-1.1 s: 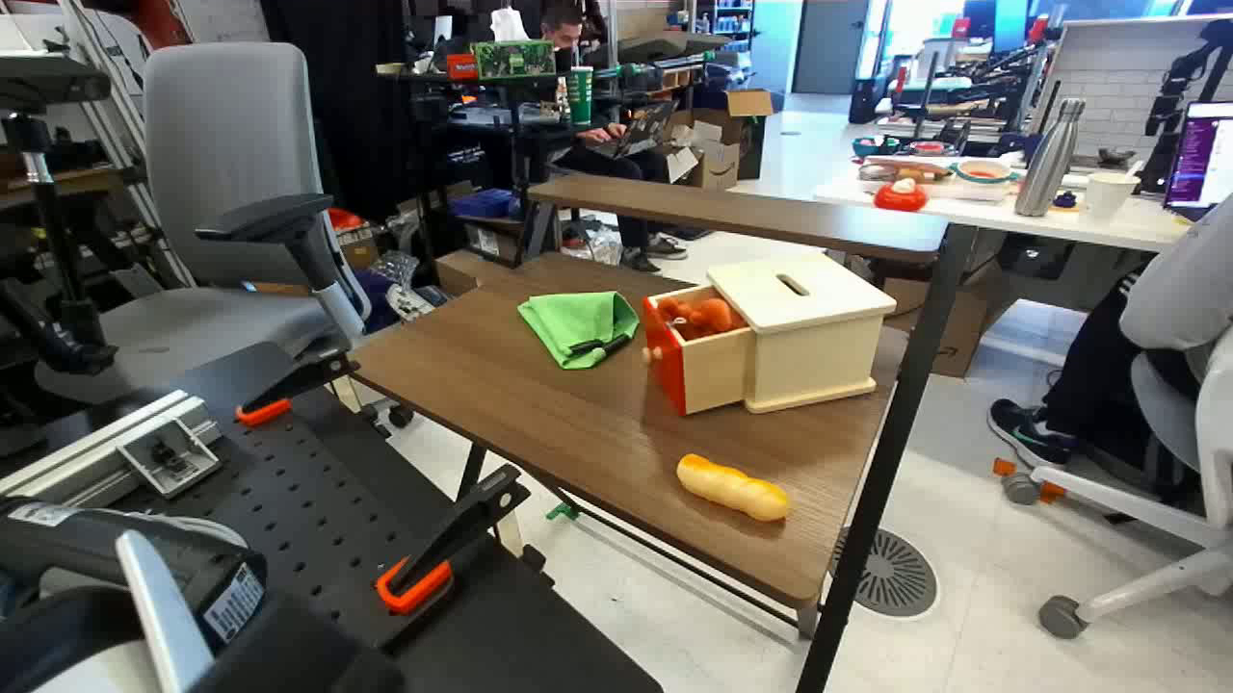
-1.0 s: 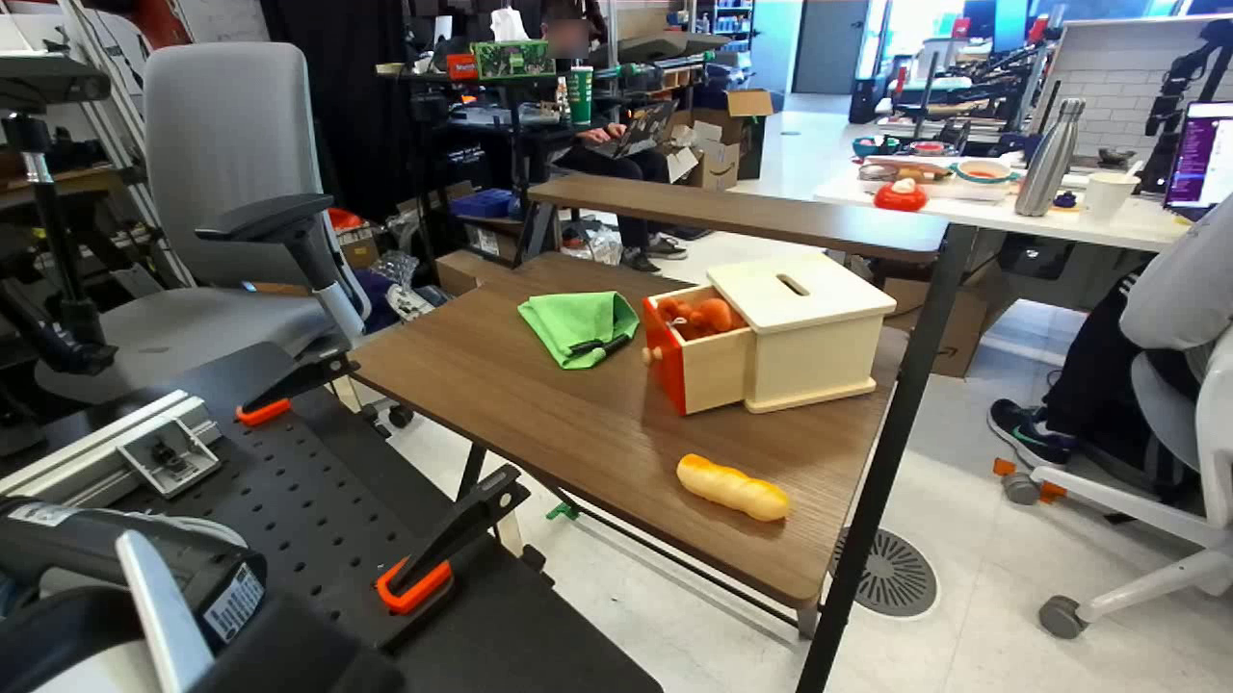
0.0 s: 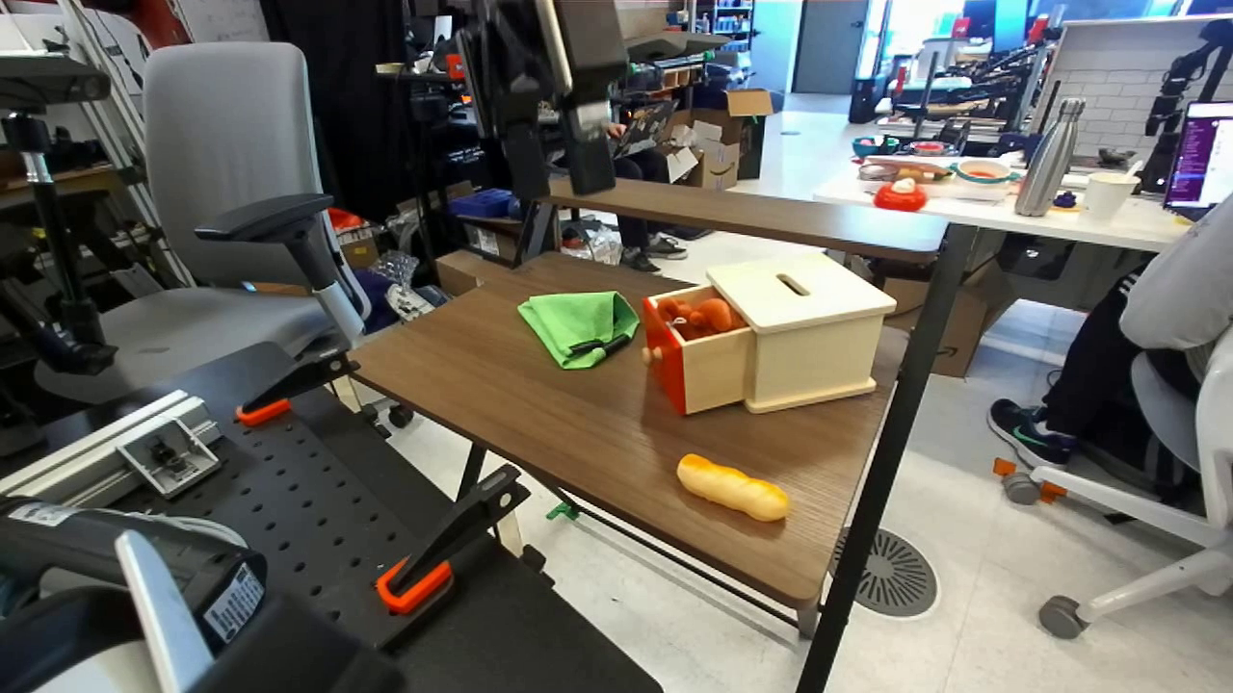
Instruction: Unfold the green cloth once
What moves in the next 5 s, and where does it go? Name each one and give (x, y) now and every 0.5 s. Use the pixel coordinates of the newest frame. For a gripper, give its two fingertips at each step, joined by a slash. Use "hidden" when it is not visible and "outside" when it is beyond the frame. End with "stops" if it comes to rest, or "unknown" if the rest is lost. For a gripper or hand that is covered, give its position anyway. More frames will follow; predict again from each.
gripper: (598, 189)/(540, 197) (558, 323)/(513, 306) (576, 313)/(536, 291) (589, 325)/(561, 294) (590, 358)/(563, 326) (587, 363)/(570, 344) (583, 355)/(582, 354) (593, 340)/(592, 339) (591, 276)/(589, 275) (582, 248)/(580, 247) (582, 269)/(581, 268)

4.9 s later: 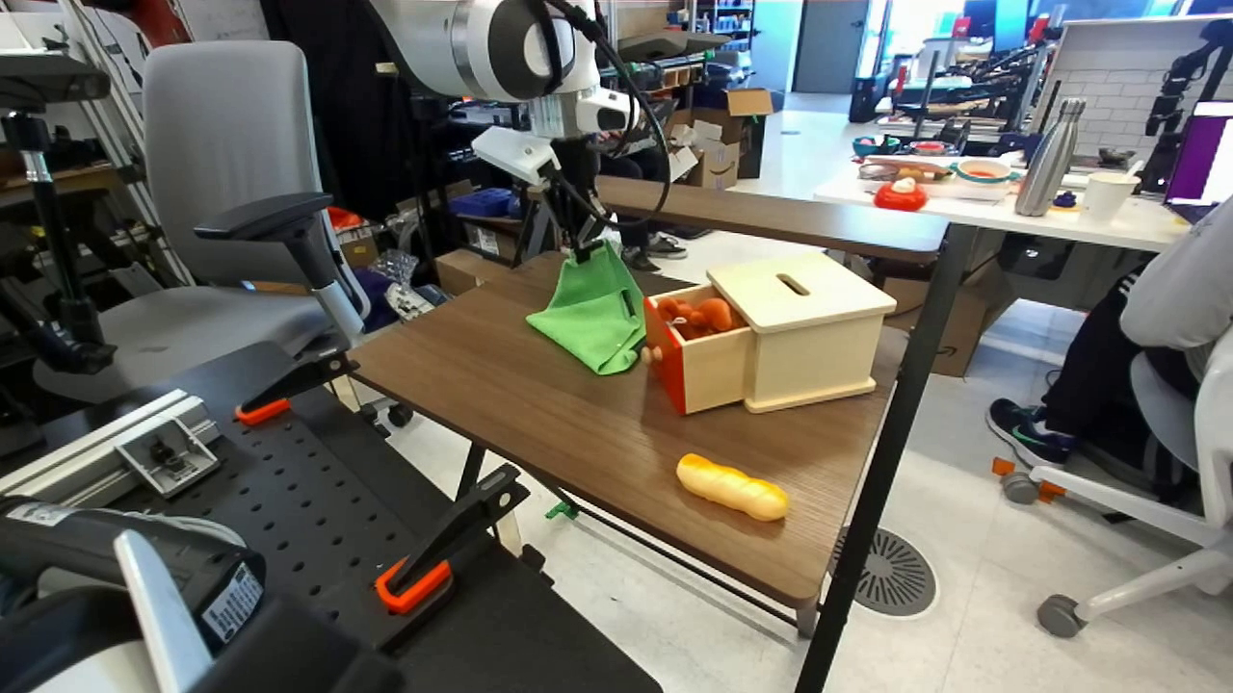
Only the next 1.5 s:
gripper: (583, 262)/(582, 261) (579, 296)/(578, 296) (589, 288)/(588, 287) (597, 292)/(581, 284)

